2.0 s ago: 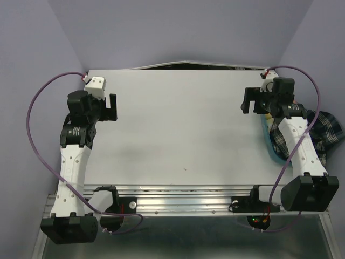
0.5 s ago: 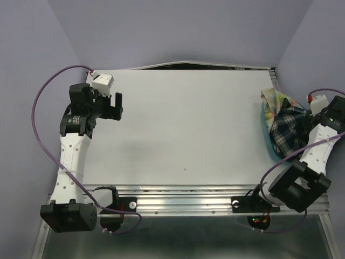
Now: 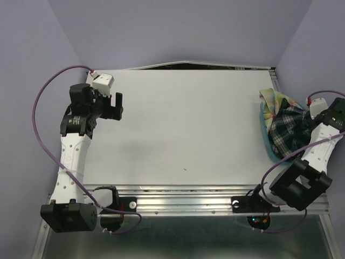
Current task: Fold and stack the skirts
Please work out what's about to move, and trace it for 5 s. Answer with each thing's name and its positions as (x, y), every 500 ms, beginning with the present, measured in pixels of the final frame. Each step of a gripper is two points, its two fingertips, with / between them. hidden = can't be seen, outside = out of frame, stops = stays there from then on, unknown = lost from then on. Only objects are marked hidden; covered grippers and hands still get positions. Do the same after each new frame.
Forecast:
dark plaid skirt: (299, 133) (307, 94) (232, 83) (181, 113) (180, 133) (180, 133) (180, 133) (180, 132) (180, 129) (177, 128) (173, 136)
robot's left gripper: (104, 104)/(123, 109) (105, 98)/(124, 101) (97, 97)/(115, 97) (98, 101)/(115, 105) (135, 105)/(146, 116) (174, 101)/(181, 109) (183, 105)/(191, 114) (190, 105)/(195, 113) (180, 90)/(180, 90) (162, 103)/(162, 103) (158, 110)/(158, 110)
robot's right gripper: (327, 138)/(327, 138) (332, 46)/(333, 46) outside (200, 116)/(200, 116) (210, 144)/(219, 132) (216, 140)/(225, 136) (217, 142)/(222, 140) (220, 141)/(220, 141) (228, 125)/(228, 125) (232, 105)/(237, 96) (223, 114)/(233, 106)

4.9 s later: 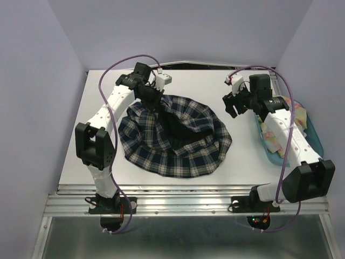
dark plaid skirt: (173, 137) (171, 136) (170, 135) (170, 135) (169, 134) (167, 132) (167, 131) (165, 131) (167, 121) (168, 96) (171, 100)
robot's left gripper: (159, 111)/(159, 111) (150, 104)/(150, 104) (151, 106)/(152, 106) (149, 107)/(150, 108) (145, 109)/(146, 109) (142, 108)/(142, 108) (141, 108)/(141, 108) (141, 107)/(141, 107) (139, 106)/(139, 106) (127, 64)/(128, 64) (125, 90)/(126, 90)
robot's right gripper: (226, 110)/(236, 102) (215, 137)/(226, 133) (203, 127)/(215, 119) (204, 140)/(216, 134) (201, 134)/(211, 130) (200, 135)/(204, 133) (198, 125)/(204, 122) (198, 135)/(203, 133) (202, 133)/(202, 133) (219, 66)/(219, 66) (219, 87)/(219, 87)

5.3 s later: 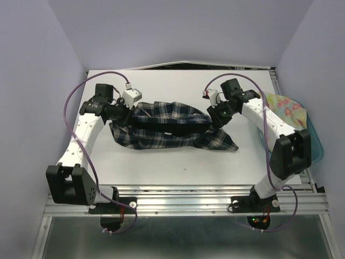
dark plaid skirt: (171, 128) (171, 128) (169, 101) (170, 63) (169, 104) (169, 115) (171, 116) (175, 126) (179, 134) stops
robot's left gripper: (131, 122)/(131, 122) (132, 122)/(132, 123) (128, 73)/(129, 74) (125, 44)/(126, 44) (127, 136)/(132, 142) (125, 127)/(133, 136) (130, 131)/(136, 134) (131, 115)/(137, 116) (137, 101)/(145, 105) (166, 101)/(174, 107) (182, 106)/(182, 106)
robot's right gripper: (216, 126)/(219, 124) (217, 126)/(217, 126) (219, 73)/(219, 73) (226, 40)/(226, 40) (217, 143)/(220, 132) (209, 137)/(214, 126) (203, 140)/(208, 133) (180, 175)/(182, 167) (200, 110)/(207, 104) (198, 120)/(203, 118) (198, 111)/(201, 109)

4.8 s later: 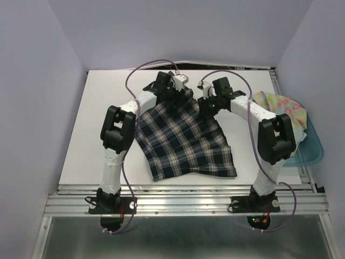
dark plaid skirt: (179, 134) (179, 134) (178, 134) (171, 145) (170, 146) (170, 146) (172, 156) (172, 162) stops
robot's left gripper: (176, 101)/(182, 105) (178, 104)/(182, 106) (153, 99)/(161, 104) (148, 131)/(155, 134) (150, 119)/(155, 123) (155, 112)/(160, 115) (165, 125)/(168, 129) (166, 118)/(170, 124) (148, 102)/(154, 108) (146, 113)/(150, 118) (148, 117)/(149, 118)
robot's right gripper: (199, 118)/(202, 116) (198, 113)/(206, 108) (202, 135)/(208, 131) (197, 151)/(200, 150) (198, 129)/(205, 122) (185, 114)/(191, 108) (194, 135)/(198, 130) (192, 122)/(199, 112) (190, 107)/(197, 96) (194, 121)/(199, 111) (196, 108)/(203, 97)

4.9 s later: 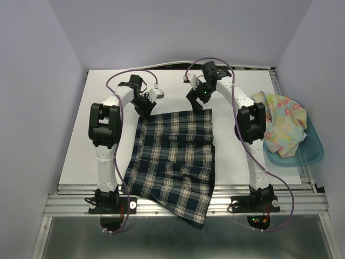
dark plaid skirt: (172, 163) (172, 163) (172, 163) (181, 144) (182, 126) (181, 123) (180, 129) (181, 130) (180, 131) (175, 125) (173, 124)
robot's left gripper: (148, 117)/(149, 119) (149, 117)/(149, 118) (149, 117)/(150, 118) (150, 101)/(150, 102) (147, 76)/(148, 77) (143, 114)/(143, 114) (144, 132)/(144, 134) (142, 120)/(145, 127) (146, 137)/(146, 138) (154, 146)/(155, 148) (158, 138)/(162, 144)
robot's right gripper: (194, 111)/(201, 101) (199, 113)/(206, 103) (201, 119)/(202, 118) (207, 95)/(207, 95) (212, 63)/(212, 63) (205, 116)/(205, 116) (205, 137)/(206, 136) (198, 128)/(202, 121) (201, 151)/(204, 147) (203, 129)/(207, 125) (205, 102)/(212, 98)

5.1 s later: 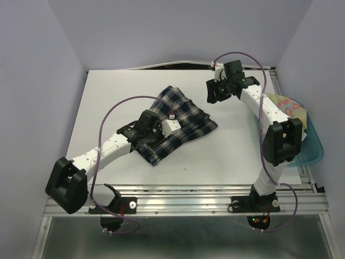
robot's left gripper: (159, 137)/(162, 143) (156, 151)/(157, 154) (157, 151)/(158, 154) (158, 150)/(159, 153) (160, 151)/(161, 154) (165, 128)/(169, 134) (136, 116)/(141, 116) (135, 125)/(139, 129) (149, 151)/(150, 155) (143, 135)/(146, 150) (141, 139)/(140, 156)
robot's right gripper: (207, 102)/(215, 99) (200, 118)/(209, 119) (203, 120)/(203, 120) (212, 128)/(212, 128) (215, 126)/(215, 126) (208, 93)/(220, 94) (165, 141)/(171, 135) (176, 153)/(181, 146) (178, 154)/(182, 146) (184, 153)/(189, 144) (195, 143)/(206, 141)

